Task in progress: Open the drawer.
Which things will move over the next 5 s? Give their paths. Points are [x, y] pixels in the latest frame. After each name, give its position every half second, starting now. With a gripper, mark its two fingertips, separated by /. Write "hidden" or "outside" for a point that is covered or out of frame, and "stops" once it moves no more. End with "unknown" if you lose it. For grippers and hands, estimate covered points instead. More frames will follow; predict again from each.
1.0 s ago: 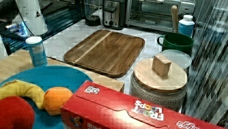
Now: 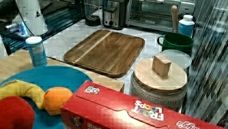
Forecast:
black robot gripper: outside outside [90, 29]/[104, 24] [91, 39]/[103, 33] [87, 56]/[99, 47] [80, 62]/[94, 54] [76, 67]/[90, 59] [74, 69]/[89, 61] [72, 71]/[87, 64] [73, 72]/[89, 64] [76, 72]/[92, 64]

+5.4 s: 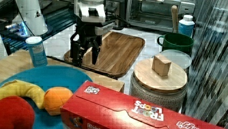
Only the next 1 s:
wooden drawer with black handle: [73, 76] [81, 68] [85, 63]
black robot gripper: [78, 72]/[94, 64] [94, 65]/[107, 58] [104, 61]/[114, 54]

